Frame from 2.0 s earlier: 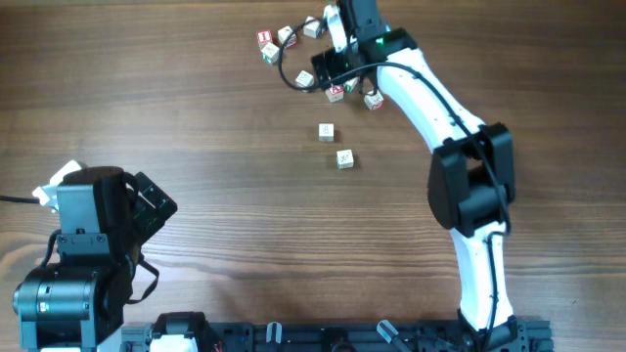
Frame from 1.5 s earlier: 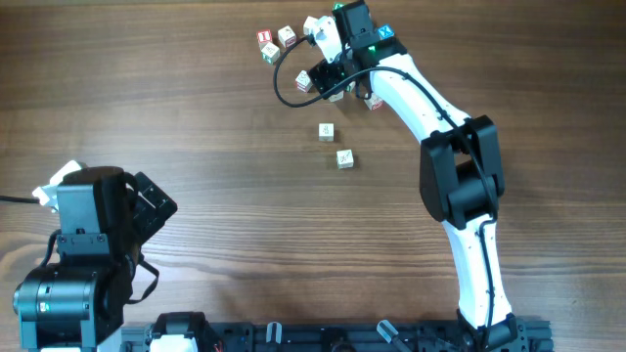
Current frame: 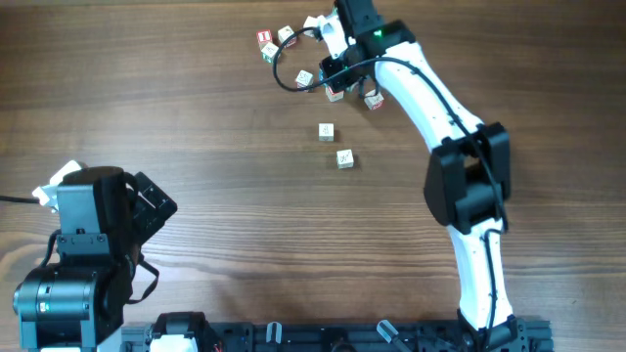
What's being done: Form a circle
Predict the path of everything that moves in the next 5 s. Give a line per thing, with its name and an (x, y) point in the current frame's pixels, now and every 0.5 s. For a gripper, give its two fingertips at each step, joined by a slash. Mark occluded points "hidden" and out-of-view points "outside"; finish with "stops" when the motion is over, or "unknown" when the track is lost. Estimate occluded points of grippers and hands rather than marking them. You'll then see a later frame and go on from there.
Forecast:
blue-sided letter block: (327, 73) (327, 108) (321, 135) (315, 162) stops
robot's left gripper: (101, 228)/(151, 187) (101, 228)/(151, 187) (101, 228)/(151, 187) (101, 228)/(151, 187) (101, 228)/(151, 187) (101, 228)/(151, 187) (101, 228)/(151, 187) (101, 228)/(151, 187) (144, 184)/(186, 146) (237, 171)/(246, 164) (281, 179)/(281, 179)
robot's right gripper: (328, 80)/(338, 74) (317, 133)/(327, 129) (289, 158)/(300, 153) (302, 160)/(313, 156) (311, 160)/(325, 157) (302, 142)/(327, 137) (370, 140)/(371, 140) (416, 138)/(416, 138) (396, 168)/(397, 168) (386, 157)/(387, 158) (380, 151)/(380, 151)

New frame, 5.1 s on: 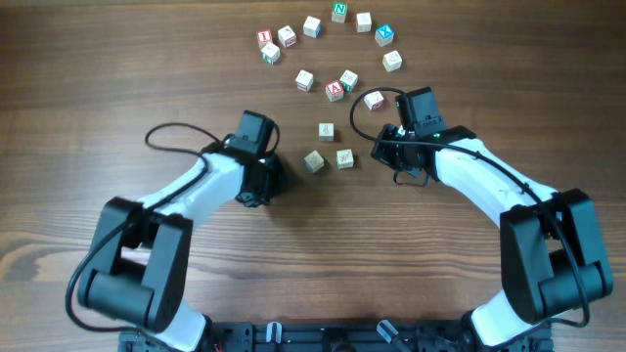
robot's left gripper: (281, 188)/(281, 188) (299, 186)/(299, 186) (298, 177)/(298, 177) (300, 175)/(301, 174) (302, 170)/(304, 169) stops
robot's right gripper: (381, 152)/(382, 152) (383, 164)/(383, 164) (380, 166)/(381, 166) (375, 166)/(376, 166) (375, 165)/(375, 165) (369, 166)/(369, 167) (367, 169)/(367, 169) (358, 172)/(359, 172) (350, 168)/(351, 168) (352, 163)/(353, 163) (354, 163)/(354, 163)

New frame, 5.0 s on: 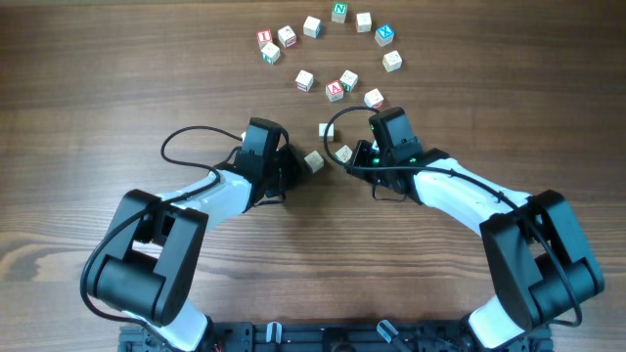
robot's left gripper: (304, 169)/(304, 168) (305, 166)/(305, 166) (307, 168)/(307, 168) (308, 166)/(308, 166) (309, 162)/(310, 162) (281, 165)/(281, 164) (274, 165)/(276, 162) stops
robot's right gripper: (354, 163)/(354, 163) (354, 165)/(355, 165) (355, 166)/(355, 166) (355, 166)/(355, 166) (355, 167)/(355, 167) (348, 179)/(348, 179) (330, 171)/(330, 171) (328, 171)/(328, 171) (326, 167)/(326, 167) (329, 173)/(329, 173) (364, 168)/(364, 168)

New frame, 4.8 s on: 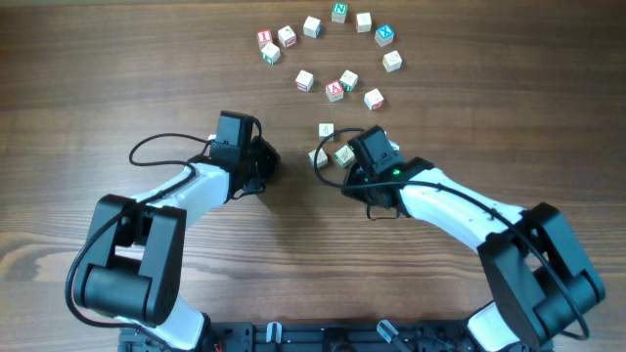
robot's right gripper: (356, 187)/(356, 187) (364, 158)/(364, 158) (357, 155)/(357, 155) (356, 154)/(356, 154) (357, 158)/(357, 158) (351, 162)/(351, 162) (370, 157)/(370, 157) (362, 146)/(362, 146) (354, 146)/(354, 146) stops

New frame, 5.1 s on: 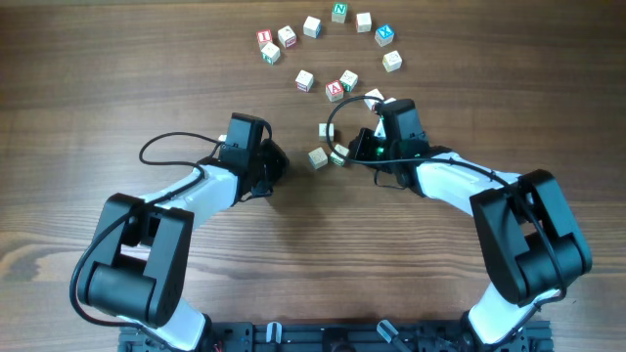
robot's right gripper: (352, 145)/(352, 145) (351, 143)/(351, 143) (348, 144)/(349, 144) (347, 145)/(347, 145) (346, 145)/(346, 146) (345, 144)/(345, 144) (356, 132)/(357, 132) (344, 93)/(344, 93) (322, 114)/(322, 114) (324, 116)/(324, 116) (326, 121)/(326, 121)

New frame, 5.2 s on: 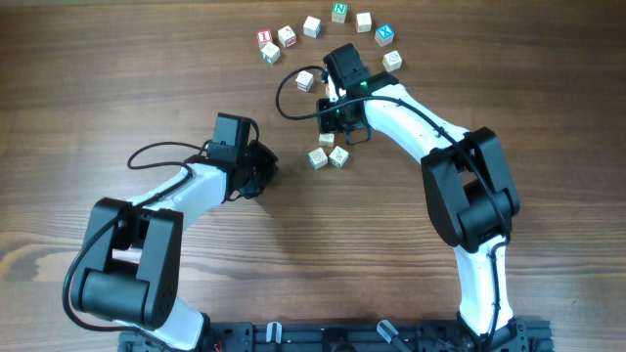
robot's right gripper: (329, 124)/(329, 124) (328, 108)/(329, 108) (311, 120)/(311, 120) (317, 126)/(318, 126) (352, 127)/(352, 127) (333, 123)/(333, 123) (313, 136)/(313, 136) (315, 140)/(315, 140) (316, 140)/(316, 140) (313, 130)/(313, 130) (354, 115)/(354, 115)

